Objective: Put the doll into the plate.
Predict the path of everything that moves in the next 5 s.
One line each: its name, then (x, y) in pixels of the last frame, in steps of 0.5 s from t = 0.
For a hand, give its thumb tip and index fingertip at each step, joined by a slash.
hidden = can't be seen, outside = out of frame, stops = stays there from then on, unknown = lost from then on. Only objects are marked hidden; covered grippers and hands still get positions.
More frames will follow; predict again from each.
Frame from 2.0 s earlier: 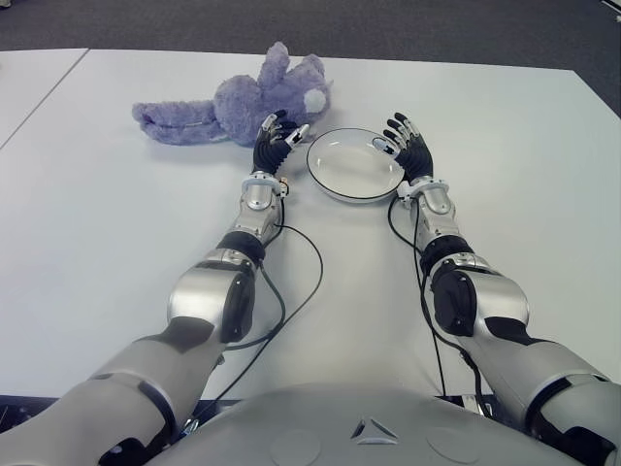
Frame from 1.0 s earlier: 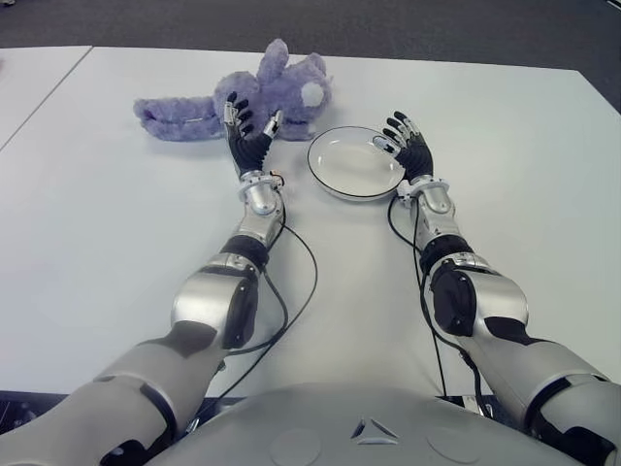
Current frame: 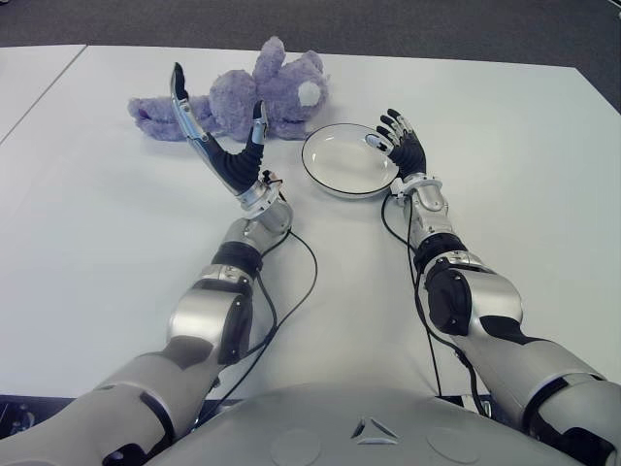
purple plush rabbit doll: (249, 100) (249, 100) (249, 100) (249, 100) (249, 100) (249, 100) (252, 100) (254, 99) (256, 98) (259, 98) (266, 98)
left robot hand: (261, 101)/(178, 64) (260, 102)/(202, 51) (259, 103)/(227, 37) (234, 142)/(234, 73) (220, 160)/(222, 102) (213, 151)/(217, 92) (221, 147)/(223, 93) (229, 143)/(229, 94) (240, 147)/(231, 103) (250, 151)/(233, 110) (260, 155)/(242, 115)
right robot hand: (367, 138)/(389, 110) (365, 140)/(389, 109) (363, 142)/(388, 109) (362, 144)/(390, 109) (361, 146)/(391, 109) (361, 146)/(391, 109) (365, 144)/(391, 110) (369, 142)/(390, 111) (377, 142)/(392, 112) (384, 142)/(395, 113) (388, 143)/(398, 113)

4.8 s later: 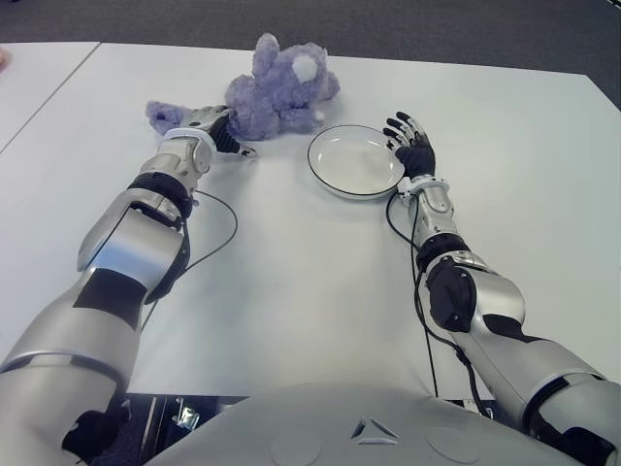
purple plush rabbit doll: (261, 98) (272, 97) (313, 100) (285, 119) (264, 139) (258, 151) (259, 149) (259, 149) (256, 148) (250, 145) (244, 143)
left robot hand: (256, 154)/(236, 115) (267, 156)/(252, 115) (285, 173)/(290, 131) (274, 205)/(294, 163) (261, 233)/(295, 192) (250, 231)/(290, 190) (258, 186)/(293, 139) (284, 128)/(311, 78) (292, 104)/(316, 54) (273, 133)/(303, 86) (253, 161)/(289, 118)

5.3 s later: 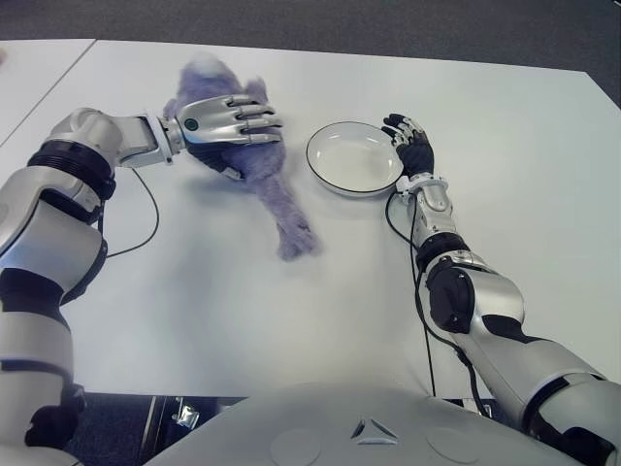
purple plush rabbit doll: (240, 141) (230, 141) (220, 141) (211, 142) (201, 125) (184, 115) (189, 112) (232, 82) (263, 60) (276, 49) (292, 47)
left robot hand: (242, 178)/(281, 138) (239, 181)/(273, 141) (237, 185)/(265, 144) (235, 188)/(256, 148) (244, 169)/(264, 136) (236, 155)/(255, 137) (241, 149)/(261, 129) (265, 126)/(293, 101) (284, 105)/(317, 75) (297, 88)/(331, 55) (312, 81)/(347, 45)

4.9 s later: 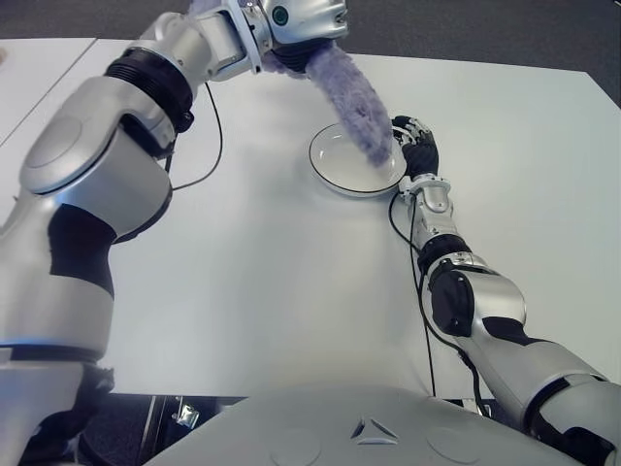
purple plush rabbit doll: (286, 41) (317, 70) (349, 98) (371, 125) (361, 141) (353, 153) (350, 159) (345, 161) stops
white plate with dark rim: (354, 160) (354, 160) (354, 160) (354, 160) (354, 160) (353, 160) (350, 160) (336, 162) (325, 163) stops
left robot hand: (307, 75)/(342, 39) (333, 105)/(370, 72) (359, 134)/(398, 105) (378, 161)/(417, 136) (366, 174)/(403, 153) (358, 186)/(395, 167) (356, 195)/(398, 175) (356, 203)/(418, 177) (356, 208)/(430, 175) (350, 207)/(421, 171) (341, 205)/(407, 165)
right robot hand: (400, 139)/(392, 121) (398, 140)/(390, 122) (396, 140)/(388, 122) (394, 141)/(386, 122) (394, 141)/(387, 123) (392, 142)/(384, 123) (386, 142)/(377, 123) (369, 146)/(362, 127) (358, 147)/(353, 128) (362, 143)/(356, 125) (369, 140)/(363, 122)

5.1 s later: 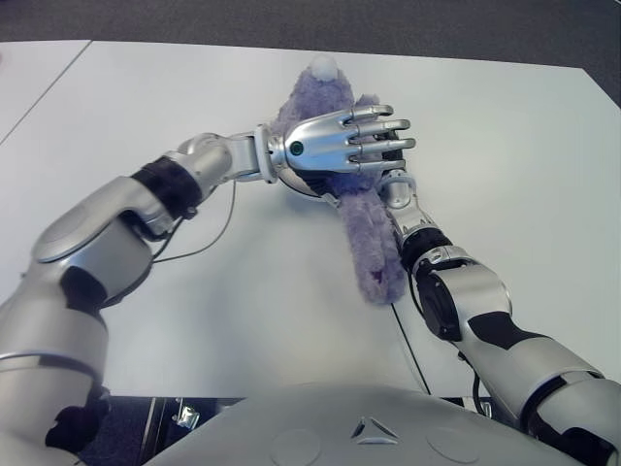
left robot hand: (339, 205)/(405, 164) (323, 189)/(383, 144) (307, 146)/(352, 110) (286, 83)/(309, 65) (260, 48)/(263, 31) (231, 32)/(217, 3) (241, 65)/(195, 29) (238, 105)/(179, 84) (235, 107)/(189, 94) (244, 110)/(210, 101) (269, 117)/(244, 103)
right robot hand: (371, 139)/(365, 121) (376, 134)/(375, 119) (376, 132)/(378, 118) (376, 131)/(378, 117) (376, 131)/(378, 116) (376, 130)/(378, 116) (376, 130)/(380, 117) (376, 129)/(382, 115) (376, 129)/(383, 115) (376, 129)/(386, 114) (374, 129)/(391, 111)

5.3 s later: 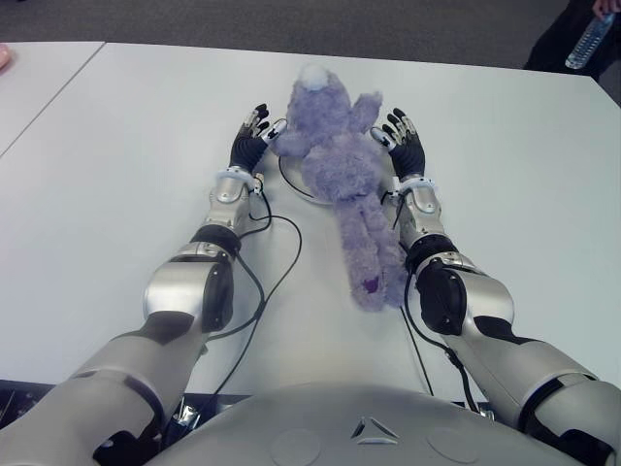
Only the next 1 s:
right robot hand: (373, 129)/(395, 110) (385, 120)/(401, 108) (391, 118)/(404, 108)

